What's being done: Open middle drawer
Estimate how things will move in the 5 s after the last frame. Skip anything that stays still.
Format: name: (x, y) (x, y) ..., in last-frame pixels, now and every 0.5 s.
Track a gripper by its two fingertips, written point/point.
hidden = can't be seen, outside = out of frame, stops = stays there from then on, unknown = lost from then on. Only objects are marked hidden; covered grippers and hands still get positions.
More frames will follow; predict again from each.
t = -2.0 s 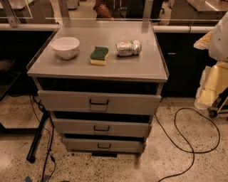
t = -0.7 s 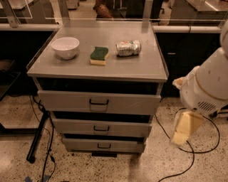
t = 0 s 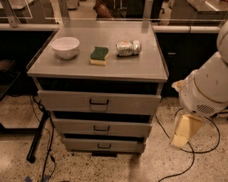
robot gripper: (173, 86)/(175, 147) (165, 107)/(167, 169) (161, 120)/(160, 181) (156, 123)/(153, 180) (145, 124)/(139, 177) (137, 128)/(131, 180) (118, 128)/(112, 176) (117, 130)/(112, 177) (113, 129)/(109, 175) (107, 129)/(103, 170) (100, 128)/(98, 166)

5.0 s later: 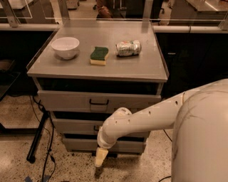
gray drawer with black handle: (102, 127) (102, 127) (102, 127) (102, 127) (102, 127) (102, 128) (101, 131) (101, 131) (101, 132) (100, 137) (100, 140)
robot gripper: (100, 128)/(98, 166) (100, 129)/(98, 166) (101, 129)/(98, 165) (98, 128)/(95, 162) (98, 127)/(95, 161) (99, 130)/(96, 164) (102, 134)/(99, 171) (102, 135)/(99, 173) (102, 138)/(101, 176) (106, 150)/(107, 180) (107, 154)/(109, 181)

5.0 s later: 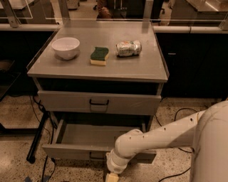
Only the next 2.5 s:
robot gripper: (107, 154)/(109, 181) (107, 147)/(107, 181) (110, 136)/(107, 177) (109, 135)/(106, 176) (110, 136)/(107, 175) (110, 138)/(107, 176)

